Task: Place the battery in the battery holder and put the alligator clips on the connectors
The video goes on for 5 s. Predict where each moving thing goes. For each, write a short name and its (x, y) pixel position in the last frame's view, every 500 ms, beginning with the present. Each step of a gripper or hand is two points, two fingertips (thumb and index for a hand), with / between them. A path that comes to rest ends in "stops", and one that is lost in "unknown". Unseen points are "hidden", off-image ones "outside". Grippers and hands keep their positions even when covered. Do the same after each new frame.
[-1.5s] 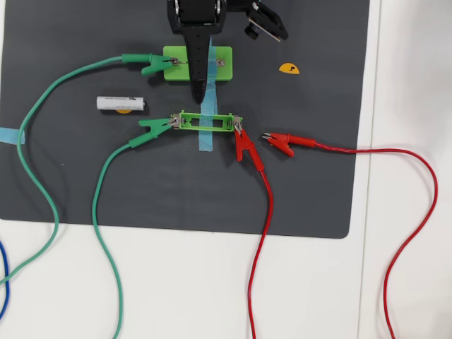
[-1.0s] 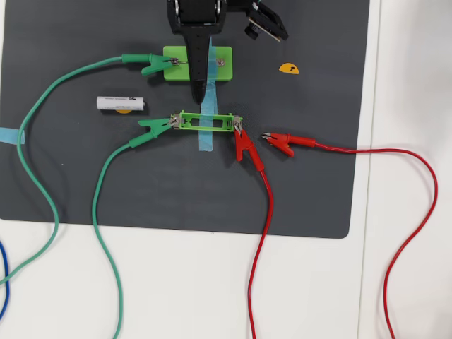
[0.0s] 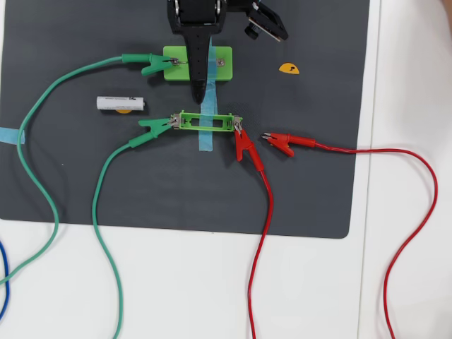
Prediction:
black robot gripper: (198, 103)/(198, 99) (165, 124)/(167, 108) (131, 144)/(135, 118) (112, 181)/(119, 134) (117, 159)/(124, 109) (92, 151)/(106, 102) (107, 143)/(118, 98) (113, 143)/(123, 98) (114, 140)/(123, 97) (115, 129)/(121, 97) (116, 111)/(119, 97)
human hand: outside outside outside (451, 102)/(451, 93) (448, 143)/(451, 127) (417, 143)/(445, 127) (432, 147)/(451, 131) (424, 147)/(448, 131) (415, 139)/(443, 126) (423, 122)/(446, 115) (436, 115)/(451, 106)

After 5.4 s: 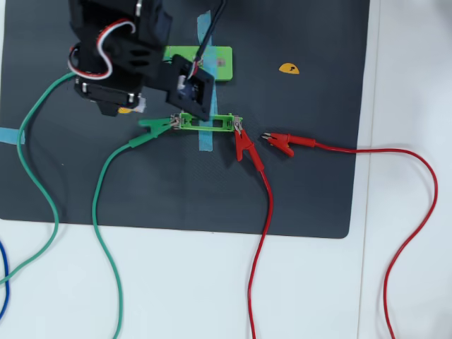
white AA battery: (121, 101) (206, 100) (214, 115) (210, 121) (209, 125) (208, 123) (207, 122) hidden (207, 122) stops
black robot gripper: (109, 115)/(116, 97) (202, 112)/(204, 95) (210, 127)/(212, 110) (207, 131)/(209, 116) (205, 138)/(207, 120) (203, 135)/(205, 118) (203, 139)/(205, 118) (206, 157)/(208, 119) (210, 162)/(212, 115) (210, 134)/(211, 111) (207, 125)/(208, 117)

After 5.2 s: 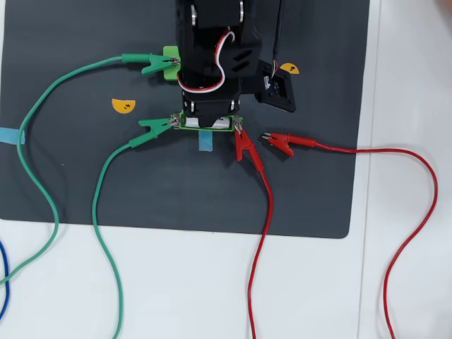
black robot gripper: (206, 127)/(207, 119) (208, 130)/(209, 121) (207, 124)/(208, 116) (296, 126)/(285, 81) (285, 167)/(284, 119) (293, 177)/(295, 127) (286, 177)/(292, 130) (287, 173)/(292, 129) (287, 175)/(293, 130) (287, 178)/(292, 131) (285, 180)/(291, 132)

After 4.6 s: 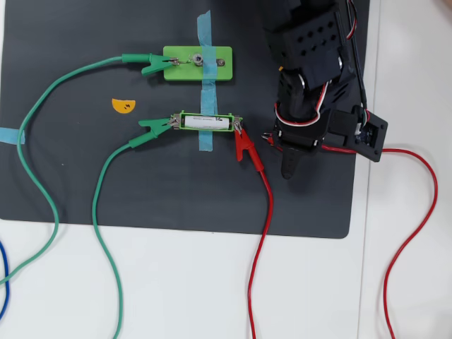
black robot gripper: (287, 179)/(292, 131) (284, 180)/(291, 133) (281, 179)/(291, 133) (273, 175)/(287, 131) (274, 175)/(288, 130) (276, 176)/(290, 131) (278, 177)/(290, 131) (278, 177)/(291, 131) (280, 169)/(291, 131) (285, 150)/(291, 131) (285, 163)/(291, 131)

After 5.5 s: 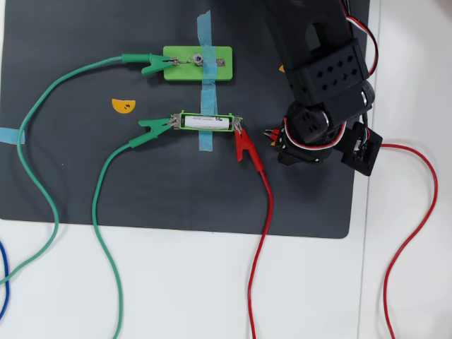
red alligator clip: (290, 138) (291, 137) (290, 127) (279, 116) (267, 109) (257, 102) (254, 102) (258, 98) (262, 94) (266, 90) (270, 86)
black robot gripper: (285, 163)/(292, 131) (286, 152)/(292, 131) (286, 138)/(291, 121) (276, 128)/(281, 110) (262, 120)/(270, 103) (250, 111)/(260, 96) (246, 111)/(257, 96) (249, 106)/(259, 92) (247, 102)/(259, 86) (244, 98)/(258, 80) (246, 96)/(261, 76)

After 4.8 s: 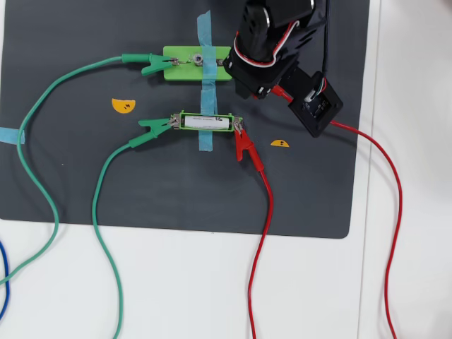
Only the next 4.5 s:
red alligator clip: (268, 88) (272, 83) (270, 75) (270, 74) (266, 72) (265, 71) (261, 70) (253, 71) (246, 72) (243, 73)
black robot gripper: (242, 95)/(258, 77) (250, 94)/(263, 74) (245, 87)/(259, 67) (247, 88)/(259, 67) (246, 86)/(257, 64) (247, 87)/(256, 64) (245, 87)/(254, 64) (239, 87)/(249, 65) (233, 87)/(245, 66) (231, 88)/(243, 66)

